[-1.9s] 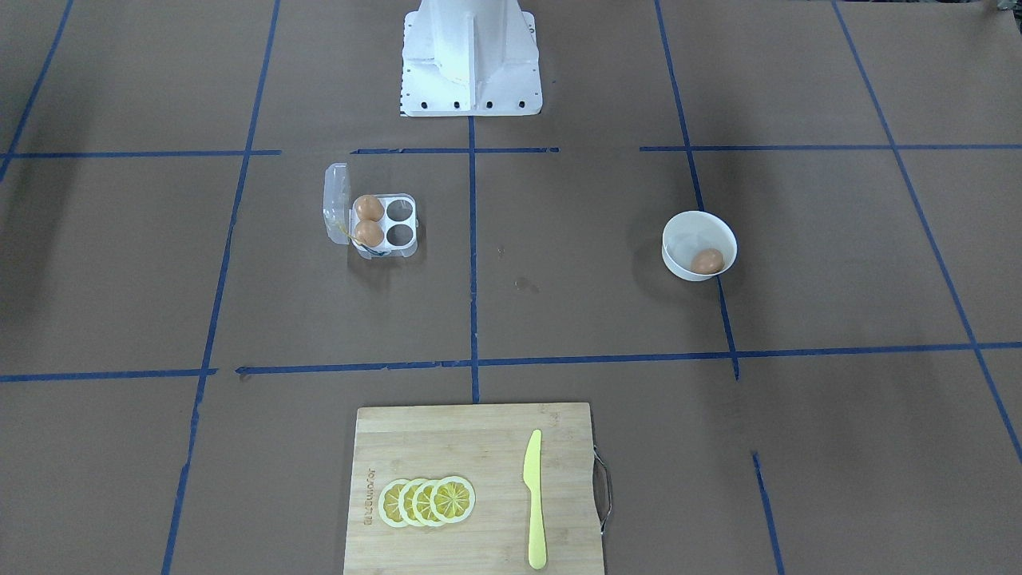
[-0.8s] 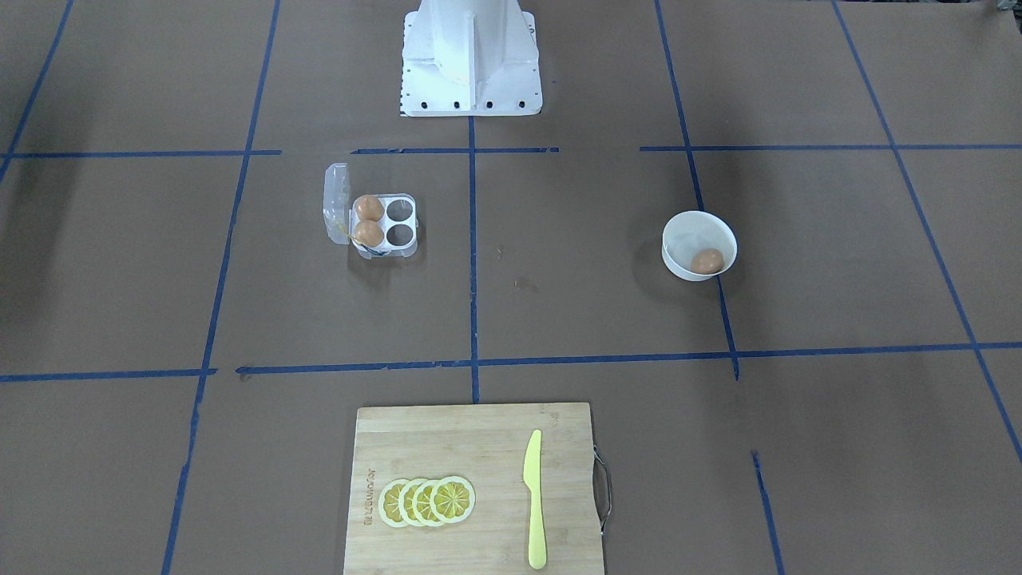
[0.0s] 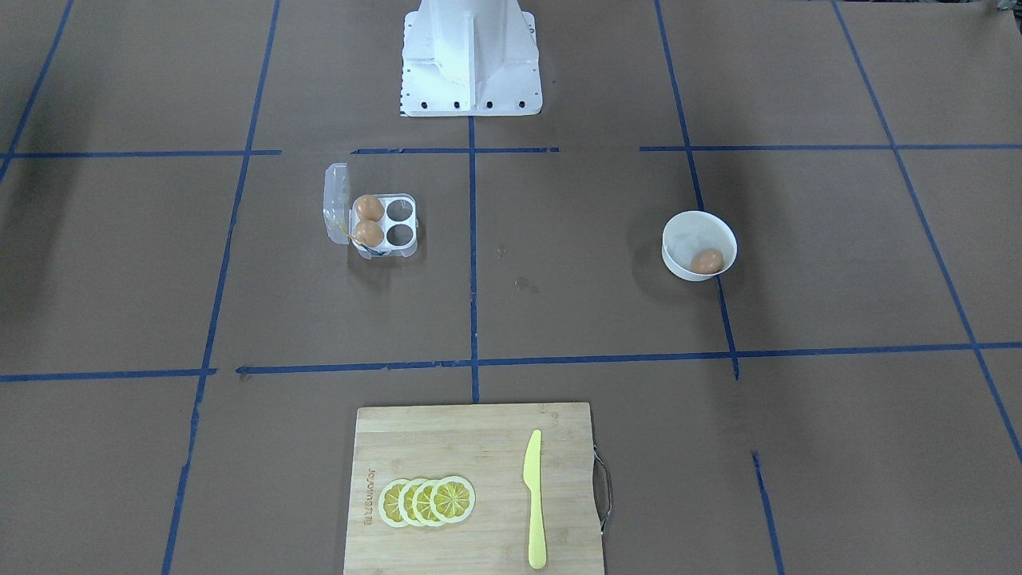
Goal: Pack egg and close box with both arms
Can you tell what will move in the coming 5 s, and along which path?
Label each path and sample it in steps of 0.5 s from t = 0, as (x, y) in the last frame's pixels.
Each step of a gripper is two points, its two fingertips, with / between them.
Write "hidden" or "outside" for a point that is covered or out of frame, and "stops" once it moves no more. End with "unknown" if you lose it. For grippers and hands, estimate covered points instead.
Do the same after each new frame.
brown egg: (707, 260) (707, 260) (707, 260) (707, 260) (707, 260) (707, 260) (707, 260) (706, 260) (704, 260) (697, 259) (685, 256)
robot's left gripper: outside outside/(1012, 208) (902, 254)/(847, 210) (781, 263)/(733, 224) (746, 262)/(707, 227) (729, 265)/(695, 234) (725, 265)/(693, 235) (720, 263)/(688, 234) (718, 265)/(687, 238) stops

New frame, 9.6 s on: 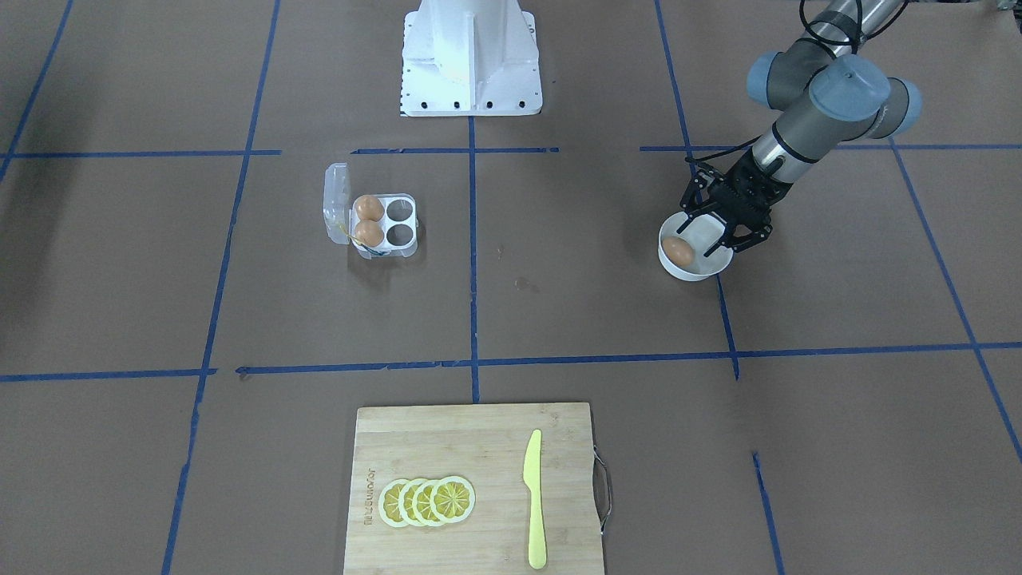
brown egg: (677, 252) (678, 254) (679, 255) (680, 256) (679, 256) (674, 253) (672, 251) (664, 242) (645, 227) (625, 211) (567, 202)
robot's left gripper: (706, 254)/(681, 233) (697, 264)/(672, 242) (697, 267)/(670, 243) (699, 268)/(668, 242) (694, 268)/(662, 241) (686, 265)/(661, 244) (687, 262)/(662, 240) (689, 257)/(663, 234) (694, 230)/(669, 206) (651, 224)/(627, 196) (585, 219)/(561, 187)

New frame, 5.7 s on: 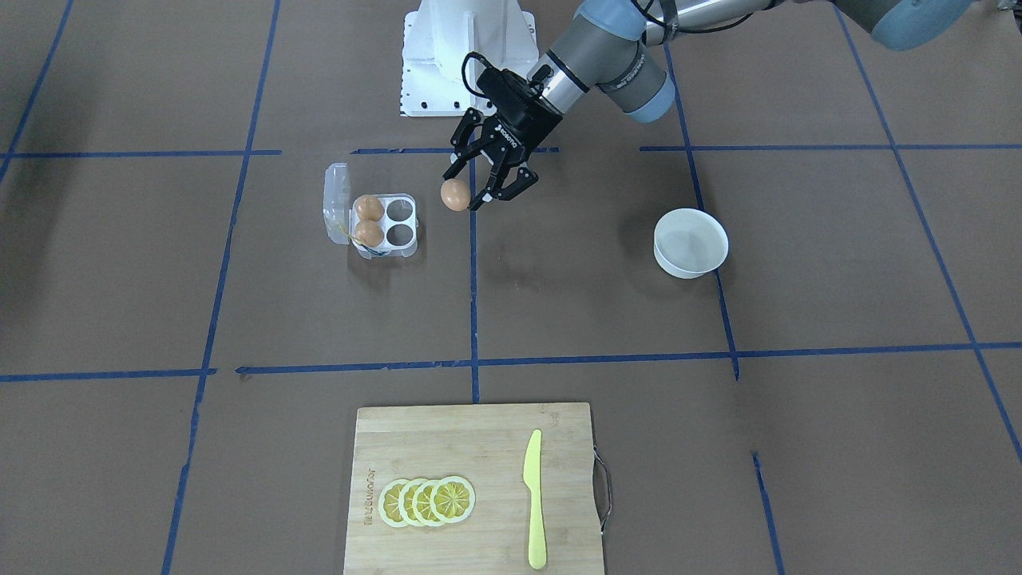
brown egg: (455, 193) (421, 200) (390, 206) (393, 205) stops
robot's left gripper: (469, 209)/(447, 183) (426, 212)/(405, 187) (404, 220)/(383, 195) (405, 220)/(386, 195) (410, 218)/(390, 193) (410, 213)/(385, 180) (421, 207)/(388, 167) (463, 228)/(429, 183) (607, 257)/(552, 218) (857, 282)/(781, 265) outside/(985, 251)

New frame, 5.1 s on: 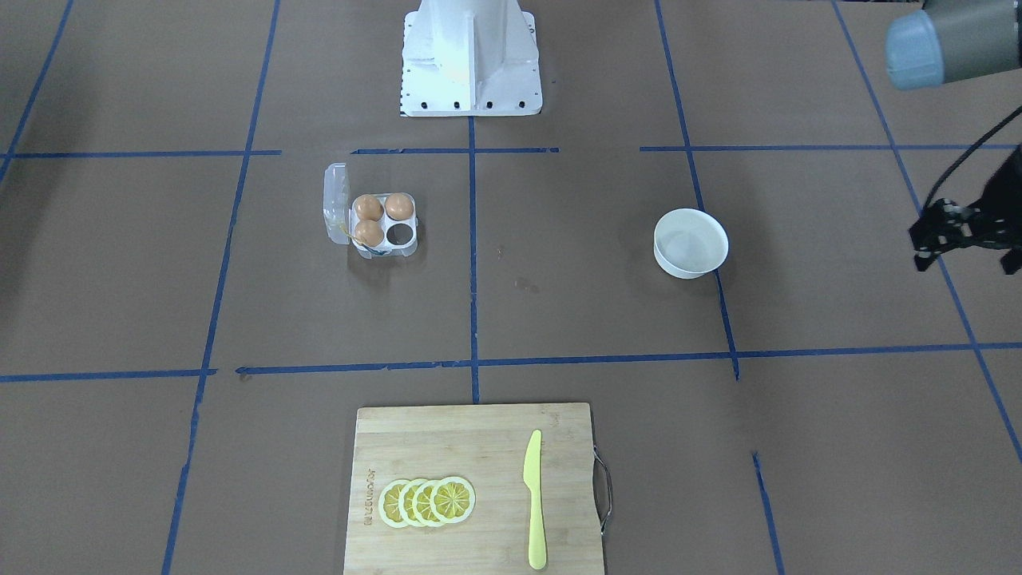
robot's left gripper: outside/(1003, 245) outside outside stops
robot's right gripper: outside outside (32, 231)/outside (191, 229)/(131, 236) (333, 215)/(279, 222) (410, 197)/(353, 200) (358, 219)/(296, 220) (202, 244)/(130, 255) outside outside outside

